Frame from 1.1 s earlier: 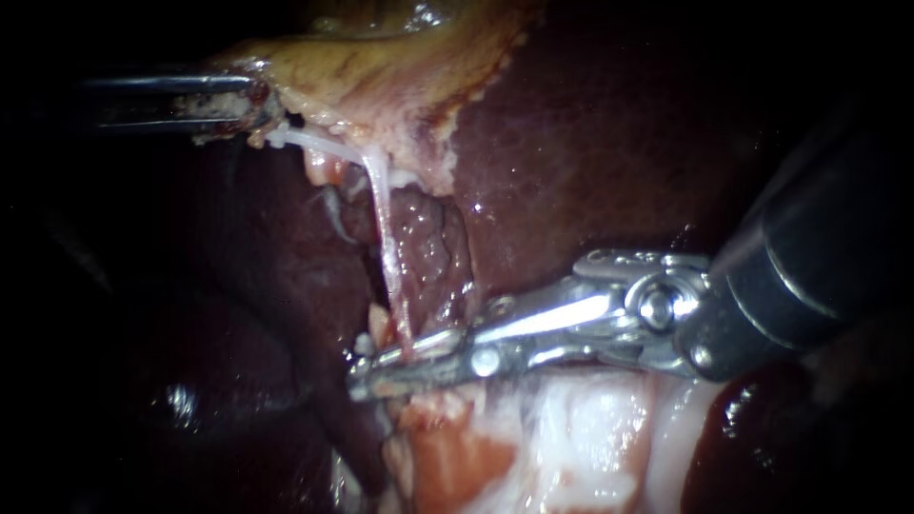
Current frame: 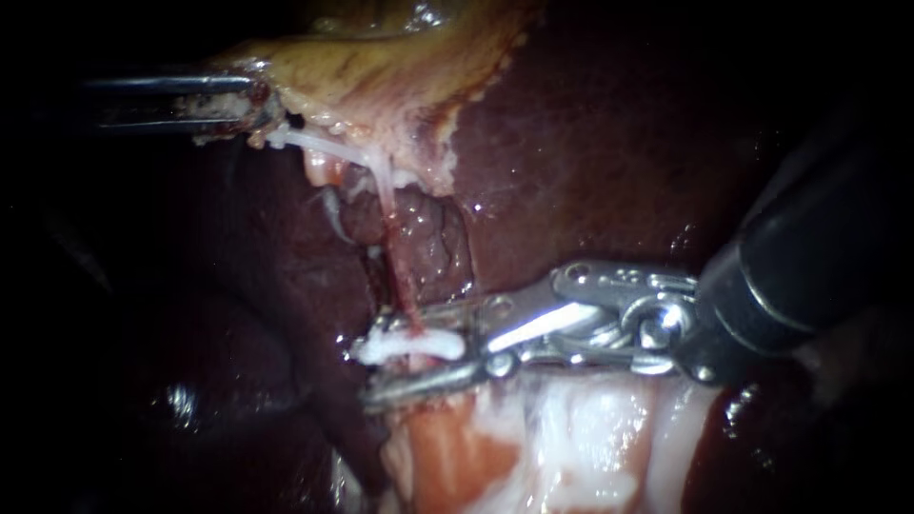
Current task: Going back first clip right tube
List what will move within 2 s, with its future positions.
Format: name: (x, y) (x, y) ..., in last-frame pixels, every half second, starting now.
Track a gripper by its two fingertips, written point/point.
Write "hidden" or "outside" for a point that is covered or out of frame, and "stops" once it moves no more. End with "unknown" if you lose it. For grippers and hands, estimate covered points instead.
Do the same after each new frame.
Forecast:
white surgical clip: (411, 344) (413, 342) (413, 341) (422, 350) (434, 361)
yellow gallbladder: (393, 74) (393, 74) (393, 74) (413, 79) (438, 86)
thin pink tube: (398, 261) (400, 261) (400, 261) (417, 271) (438, 283)
left gripper: (269, 86)/(271, 121) (267, 87)/(270, 123) (267, 87)/(270, 123) (298, 102)/(298, 137) (337, 121)/(334, 156)
right gripper: (371, 326)/(366, 403) (437, 296)/(431, 382) (528, 253)/(517, 349) (551, 245)/(544, 340) (557, 246)/(554, 338)

